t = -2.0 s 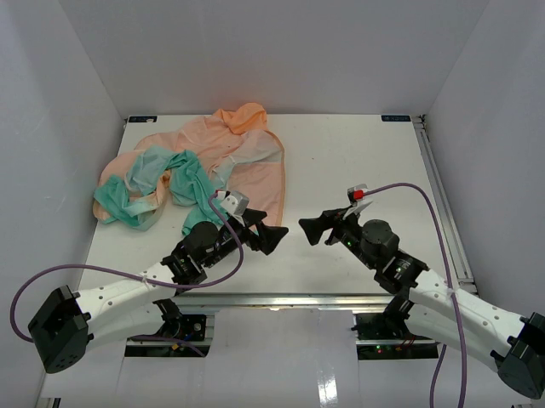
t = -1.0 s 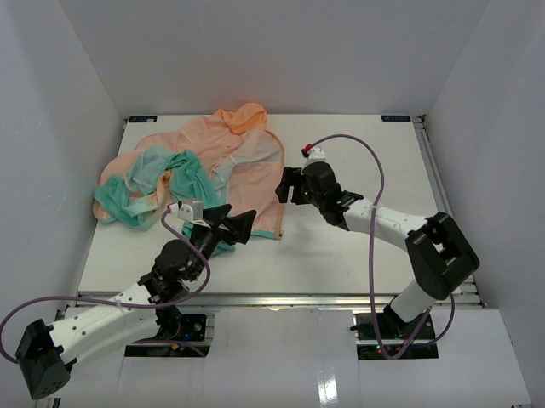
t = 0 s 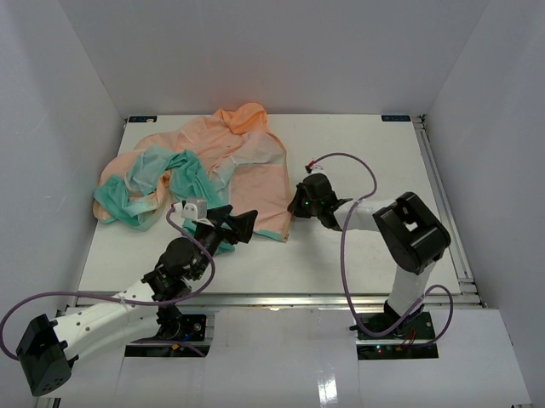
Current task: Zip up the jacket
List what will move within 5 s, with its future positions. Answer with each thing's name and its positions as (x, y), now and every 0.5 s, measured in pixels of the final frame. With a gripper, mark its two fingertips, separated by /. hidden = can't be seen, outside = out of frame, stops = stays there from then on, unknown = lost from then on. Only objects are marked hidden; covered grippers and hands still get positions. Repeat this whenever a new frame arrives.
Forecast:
peach and teal hooded jacket: (202, 174) (233, 179) (224, 178) stops
robot's left gripper: (232, 205)/(256, 210) (235, 207)/(259, 212) (237, 208)/(261, 213) (251, 211)/(275, 219) (286, 216)/(303, 222) (295, 230)/(304, 233) (306, 227)/(314, 230) (302, 227)/(311, 228) (309, 224)/(318, 225) (309, 224)/(317, 225) (318, 226)/(318, 226)
robot's right gripper: (289, 207)/(289, 207) (368, 195)/(368, 195) (301, 212)/(306, 211) (311, 219)/(320, 218) (319, 238)/(325, 237) (315, 244)/(321, 243) (315, 242)/(321, 241) (317, 240)/(323, 239) stops

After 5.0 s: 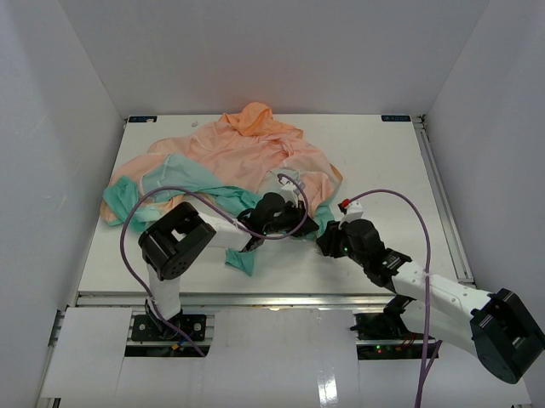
robot's left gripper: (318, 226)/(318, 226) (320, 227)/(320, 227) (319, 229)/(319, 229) (317, 227)/(317, 227) (316, 225)/(316, 225) (316, 225)/(316, 225) (315, 224)/(315, 224) (307, 216)/(315, 222) (231, 175)/(247, 171) (131, 197)/(142, 183) (137, 208)/(141, 203)
robot's right gripper: (317, 240)/(325, 238) (315, 235)/(325, 232) (311, 242)/(318, 238) (310, 246)/(316, 242) (310, 245)/(313, 243) (312, 243)/(312, 243) (312, 244)/(313, 243) (312, 245)/(312, 245) (313, 243)/(313, 243) stops

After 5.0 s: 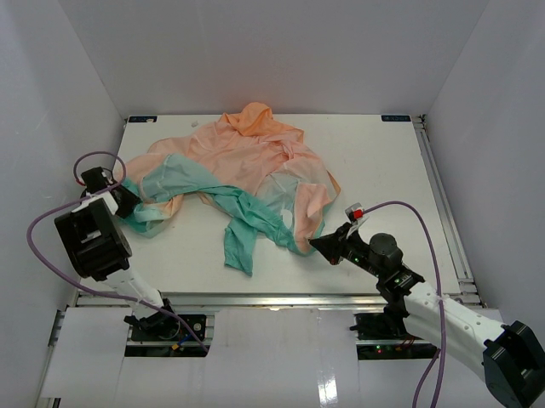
peach and teal hooded jacket: (226, 180) (244, 184) (245, 184) (244, 184) (244, 184) (244, 184) (244, 184) (246, 184) (255, 188) stops
robot's left gripper: (132, 208)/(138, 201) (197, 206)/(197, 206) (179, 198)/(191, 188) (134, 201)/(143, 188) (151, 236)/(156, 226) (160, 245)/(165, 235) (153, 231)/(153, 231) (160, 154)/(160, 154) (254, 238)/(260, 240) (247, 218)/(262, 224) (227, 244)/(240, 249)

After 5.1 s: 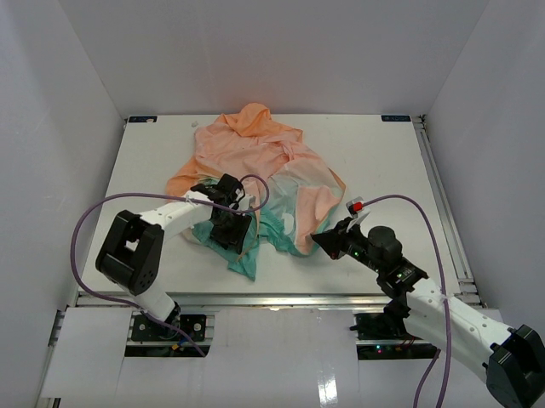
robot's left gripper: (227, 248)/(240, 252) (237, 254)/(237, 254) (230, 253)/(240, 256) (234, 256)/(240, 257) (234, 254)/(237, 254) (230, 250)/(244, 253) (231, 255)/(243, 257) (238, 255)/(238, 255) (243, 234)/(243, 234) (266, 226)/(266, 226) (269, 218)/(269, 218)
robot's right gripper: (313, 235)/(313, 235) (313, 236)/(313, 236) (313, 236)/(313, 236) (314, 235)/(314, 235) (314, 235)/(314, 235) (314, 236)/(314, 236) (314, 236)/(314, 236) (315, 235)/(315, 235) (313, 238)/(313, 238) (297, 233)/(297, 233) (285, 238)/(285, 238)

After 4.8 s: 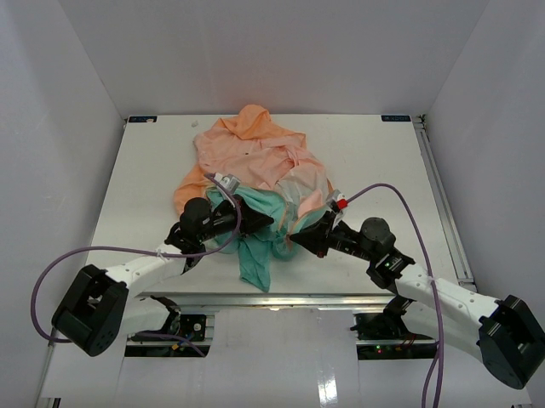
peach and teal hooded jacket: (255, 189) (255, 200) stops
robot's left gripper: (273, 219)/(273, 219) (267, 220)/(267, 220) (267, 220)/(267, 220) (266, 223)/(266, 223) (267, 225)/(267, 225) (268, 227)/(268, 227) (269, 228)/(269, 228) (270, 230)/(270, 230) (272, 229)/(272, 229) (274, 228)/(274, 229) (276, 230)/(278, 239)
robot's right gripper: (290, 235)/(290, 235) (283, 241)/(283, 241) (277, 242)/(277, 242) (277, 240)/(277, 240) (277, 238)/(277, 238) (279, 235)/(279, 235) (279, 235)/(279, 235) (283, 234)/(283, 234) stops

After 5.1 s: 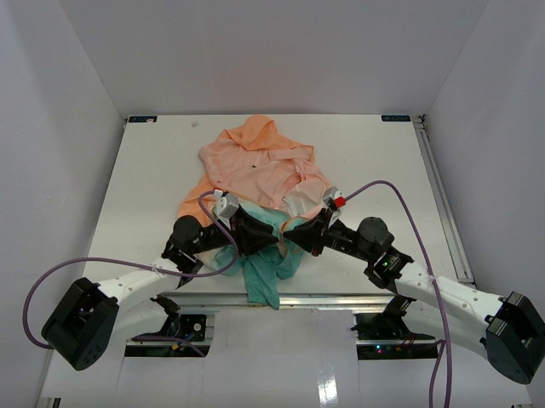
robot's right gripper: (284, 232)/(284, 232) (284, 233)/(284, 233) (285, 228)/(285, 228) (283, 226)/(283, 226) (282, 221)/(282, 221) (280, 218)/(280, 218) (283, 223)/(283, 223) (283, 226)/(283, 226) (283, 226)/(283, 226) (283, 222)/(283, 222) (283, 221)/(283, 221)

